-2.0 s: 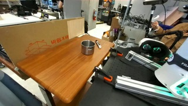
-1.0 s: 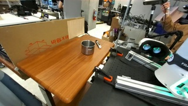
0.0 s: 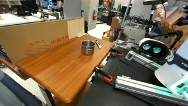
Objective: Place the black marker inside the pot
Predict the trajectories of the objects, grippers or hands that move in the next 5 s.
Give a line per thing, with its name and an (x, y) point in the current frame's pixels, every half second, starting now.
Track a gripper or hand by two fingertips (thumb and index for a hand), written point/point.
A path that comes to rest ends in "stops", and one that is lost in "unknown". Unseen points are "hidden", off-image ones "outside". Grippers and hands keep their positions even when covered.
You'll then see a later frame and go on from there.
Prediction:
black and white marker: (98, 44) (98, 44) (98, 44) (98, 44) (98, 44) (98, 44) (98, 44) (98, 44) (99, 44) (96, 39) (88, 28)
human hand: (159, 9)/(157, 10) (156, 17)/(153, 19) (152, 26)/(149, 27) (147, 30)/(145, 31) (144, 33)/(141, 34) (142, 33)/(139, 35) (142, 35)/(139, 37) (142, 35)/(139, 36) (143, 32)/(141, 34) (146, 27)/(144, 29) (152, 19)/(148, 21)
gripper: outside (108, 9)/(98, 8) (111, 22)/(101, 23) (111, 29)/(102, 30) (110, 36)/(100, 36) (106, 38)/(96, 38) (104, 41)/(95, 41) (101, 43)/(95, 43) (100, 43)/(98, 43) (97, 40)/(94, 40) (88, 27)/(86, 27)

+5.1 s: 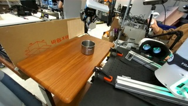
black and white marker: (87, 26) (85, 30) (86, 34) (87, 35) (86, 35) (84, 31) (86, 35) (89, 40) (88, 44) stops
human hand: (152, 18)/(149, 20) (156, 19)/(153, 20) (159, 21)/(155, 22) (161, 22)/(157, 23) (160, 23)/(157, 24) (159, 25)/(156, 26) (158, 28)/(155, 29) (157, 29)/(153, 31) (156, 29)/(153, 30) (158, 24)/(154, 25) outside
gripper: (88, 26)/(85, 26) (83, 27)/(80, 27) (83, 32)/(81, 32) (85, 31)/(82, 31) (83, 31)/(80, 32) (81, 26)/(78, 26) (83, 31)/(80, 31) (87, 35)/(84, 36) (91, 38)/(85, 40) (92, 36)/(82, 39) (88, 29)/(77, 31)

